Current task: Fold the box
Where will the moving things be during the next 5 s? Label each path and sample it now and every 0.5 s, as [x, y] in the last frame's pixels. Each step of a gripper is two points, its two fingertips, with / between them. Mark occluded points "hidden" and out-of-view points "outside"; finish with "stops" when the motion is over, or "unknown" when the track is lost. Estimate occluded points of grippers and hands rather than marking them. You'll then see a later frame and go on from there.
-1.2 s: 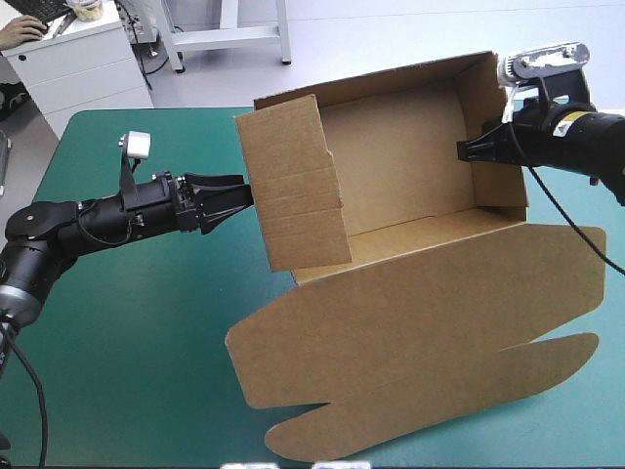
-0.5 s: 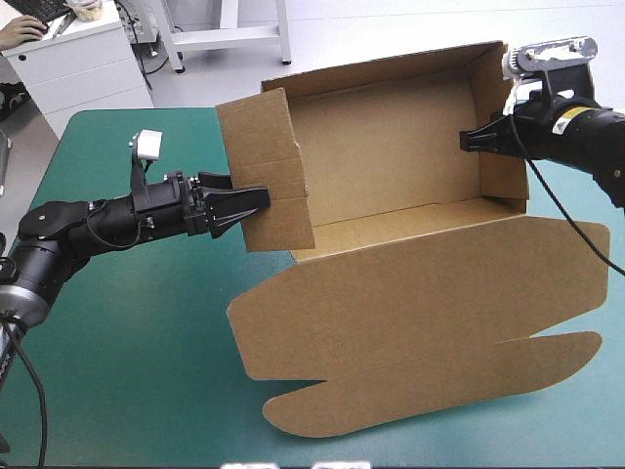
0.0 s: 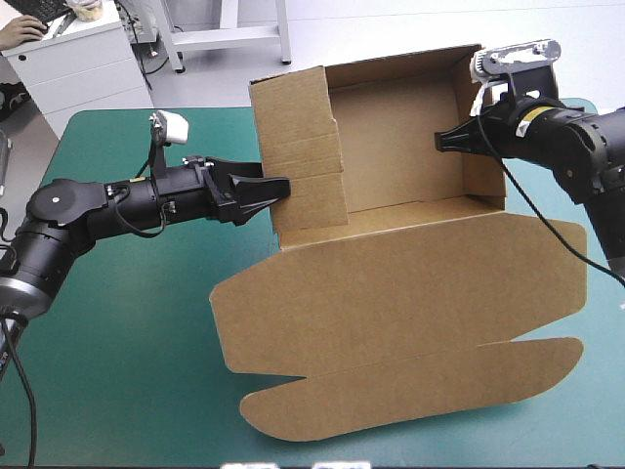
brown cardboard box: [393, 250] [380, 242] [371, 238] [369, 252] [363, 289] [355, 322] [346, 332] [340, 331] stops
left gripper: [290, 188]/[281, 173] [288, 177]/[273, 166] [283, 166]/[267, 161] [274, 166]/[265, 166] [270, 190]/[263, 190] [267, 219]/[261, 219] [269, 230]/[253, 228] [275, 231]/[246, 225] [258, 203]/[229, 196] [196, 272]/[163, 261] [166, 358]/[130, 345]
right gripper: [471, 135]/[478, 134] [459, 131]/[467, 130] [452, 130]/[460, 129] [448, 138]/[456, 137] [437, 167]/[445, 166] [423, 199]/[431, 198] [413, 213]/[431, 210] [403, 223]/[445, 214] [401, 209]/[451, 201] [404, 199]/[455, 191] [396, 209]/[446, 201]

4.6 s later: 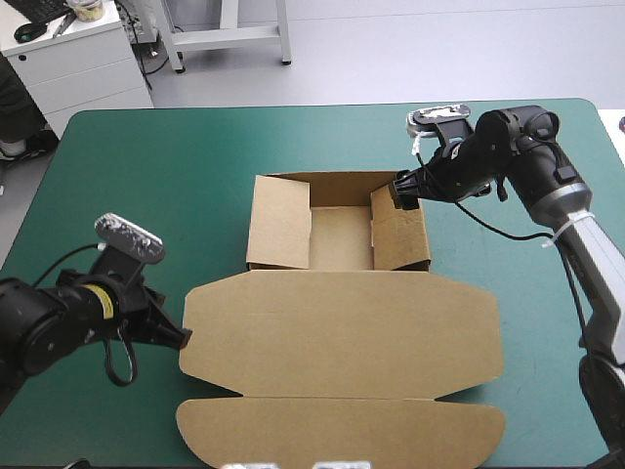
brown cardboard box: [340, 328] [344, 330] [365, 337] [380, 312] [463, 260] [491, 252] [500, 256] [510, 260] stops
left gripper: [173, 305]/[139, 291] [163, 367]/[126, 354] [155, 369]/[113, 358] [153, 369]/[110, 358] [154, 365]/[111, 354] [155, 363]/[111, 352] [155, 360]/[111, 350] [155, 358]/[111, 347] [158, 357]/[114, 346] [162, 356]/[118, 345] [165, 356]/[122, 343]
right gripper: [405, 197]/[457, 189] [396, 213]/[440, 205] [405, 221]/[419, 217] [426, 193]/[433, 191] [537, 148]/[545, 148] [576, 140]/[585, 143] [592, 144]/[603, 147] [608, 147]/[621, 152] [581, 202]/[604, 204] [542, 273]/[576, 271] [503, 344]/[548, 337]

